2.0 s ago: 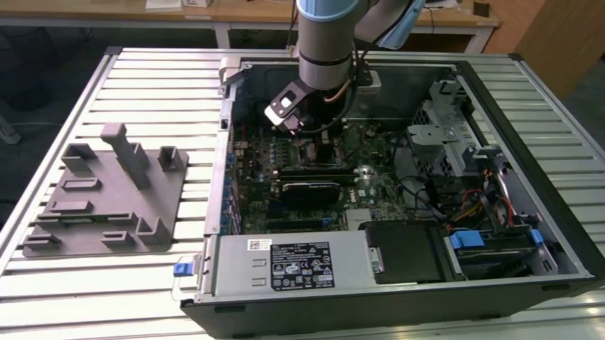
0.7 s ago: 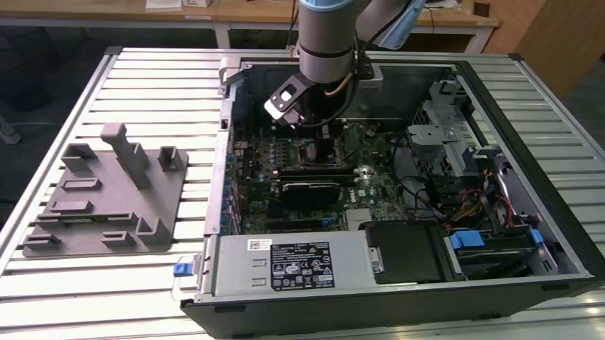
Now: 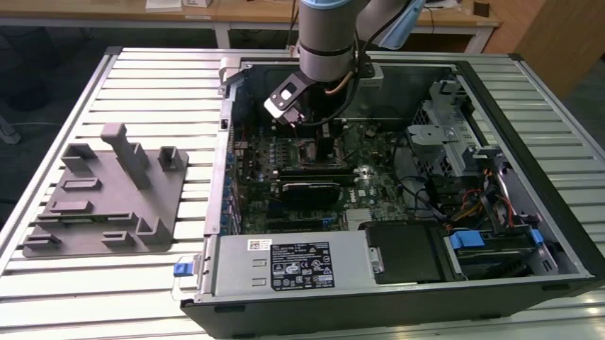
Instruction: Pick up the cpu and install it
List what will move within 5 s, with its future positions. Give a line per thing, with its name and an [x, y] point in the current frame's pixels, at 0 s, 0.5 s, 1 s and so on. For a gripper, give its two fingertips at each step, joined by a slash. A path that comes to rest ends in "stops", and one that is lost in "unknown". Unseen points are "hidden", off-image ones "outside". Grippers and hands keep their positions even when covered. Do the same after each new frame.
gripper: [320, 158]/[318, 139] [320, 156]/[318, 142] [319, 153]/[318, 146] [319, 149]/[319, 149] stops

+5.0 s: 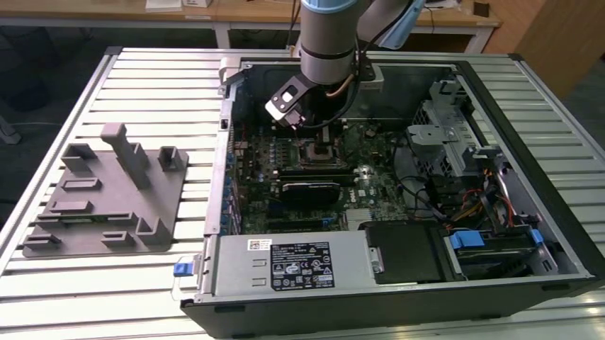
gripper: [319, 151]/[319, 151] [319, 152]/[319, 151] [319, 152]/[319, 152] [319, 152]/[319, 152] [319, 151]/[319, 150] [319, 149]/[319, 149] [320, 147]/[319, 147] [320, 144]/[320, 144] [320, 141]/[320, 141] [321, 136]/[321, 136] [322, 132]/[322, 132]

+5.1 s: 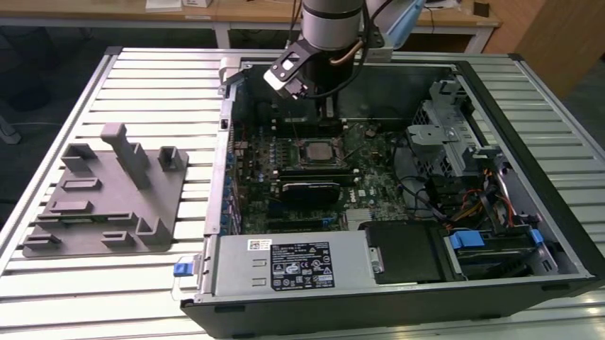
gripper: [322, 132]/[322, 131] [322, 130]/[322, 130] [322, 130]/[322, 129] [322, 130]/[322, 129] [323, 130]/[323, 129] [324, 130]/[324, 129] [326, 129]/[326, 129] [329, 129]/[328, 129] [331, 129]/[331, 129] [334, 129]/[334, 129] [336, 129]/[336, 129]

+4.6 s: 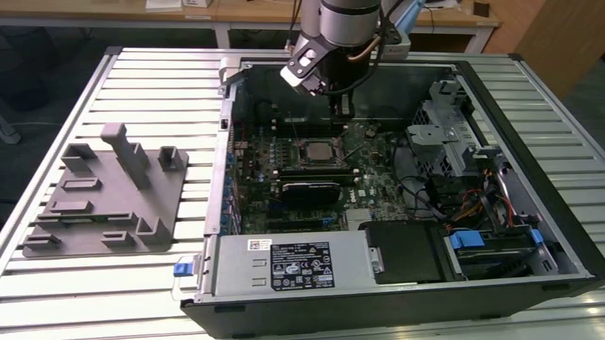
gripper: [334, 129]/[334, 129] [337, 129]/[336, 129] [338, 129]/[338, 129] [341, 129]/[341, 129] [343, 129]/[343, 129] [345, 129]/[345, 129] [347, 129]/[347, 129] [348, 129]/[348, 129] [350, 129]/[350, 129] stops

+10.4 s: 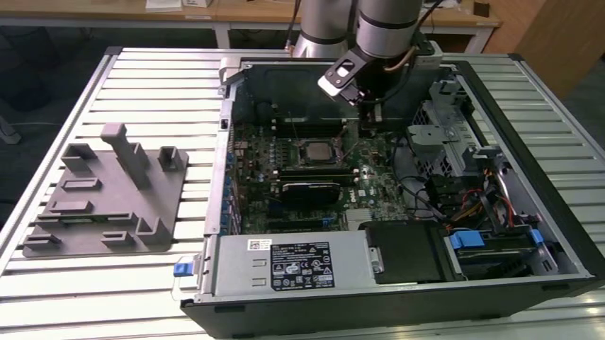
metal CPU retention plate: [349, 145] [345, 143] [341, 142] [337, 142] [330, 144] [320, 151] stops
gripper: [361, 135]/[361, 134] [355, 135]/[355, 135] [351, 135]/[351, 135] [347, 135]/[347, 135] [344, 135]/[344, 135] [344, 135]/[344, 135] [343, 135]/[343, 135] [338, 136]/[337, 136] [334, 137]/[334, 137] stops

